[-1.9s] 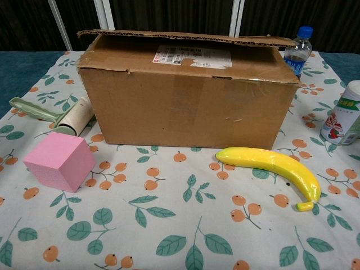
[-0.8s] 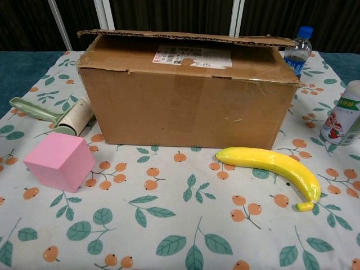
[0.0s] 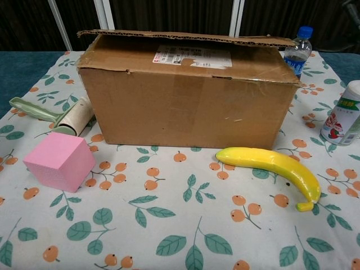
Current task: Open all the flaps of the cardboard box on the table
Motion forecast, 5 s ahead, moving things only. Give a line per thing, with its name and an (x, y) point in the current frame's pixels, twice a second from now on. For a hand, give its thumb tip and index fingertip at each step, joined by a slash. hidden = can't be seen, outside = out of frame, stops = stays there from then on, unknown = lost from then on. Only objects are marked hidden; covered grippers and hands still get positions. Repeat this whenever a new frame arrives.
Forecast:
cardboard box: (188, 90) (188, 89) (188, 82) (188, 80) (188, 88) stops
right robot hand: (316, 48)/(323, 44) (280, 48)/(287, 44) (266, 22)/(274, 18) outside outside outside outside outside outside outside outside

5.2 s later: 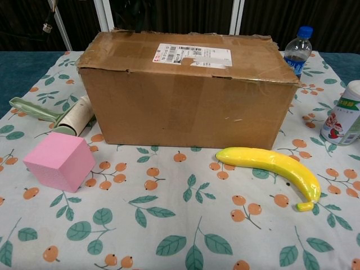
cardboard box: (188, 90) (188, 89) (188, 82) (189, 76) (190, 74) (189, 79) (186, 103) stops
left robot hand: (125, 20)/(138, 32) (130, 31)/(138, 35) (133, 14)/(140, 17) (138, 1)/(146, 5) outside outside (144, 12)/(165, 12) outside outside outside outside

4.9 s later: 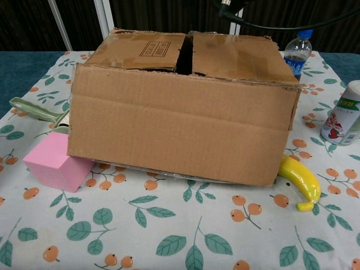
cardboard box: (186, 103) (186, 103) (187, 103) (191, 102) (193, 101) (193, 101) (193, 100) (194, 98) (195, 98) (195, 98) (199, 97)
right robot hand: (215, 9)/(192, 15) (202, 40)/(178, 45) (209, 58)/(184, 61) (218, 57)/(191, 61) (223, 45)/(197, 49) (225, 25)/(206, 30) (236, 8)/(221, 15) outside outside outside outside

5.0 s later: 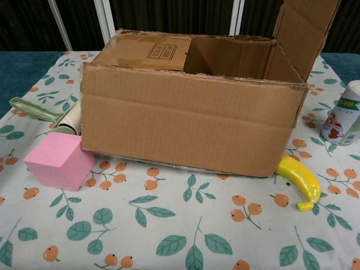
cardboard box: (199, 97) (201, 99) (201, 99) (201, 99) (201, 99) (201, 99) (201, 99) (197, 100) (192, 101) (191, 100) (190, 99)
left robot hand: outside outside outside outside outside (138, 30)/(174, 38) (160, 48)/(191, 53) (168, 52)/(184, 59) (168, 43)/(175, 50) (160, 17)/(166, 24) (145, 1)/(152, 6)

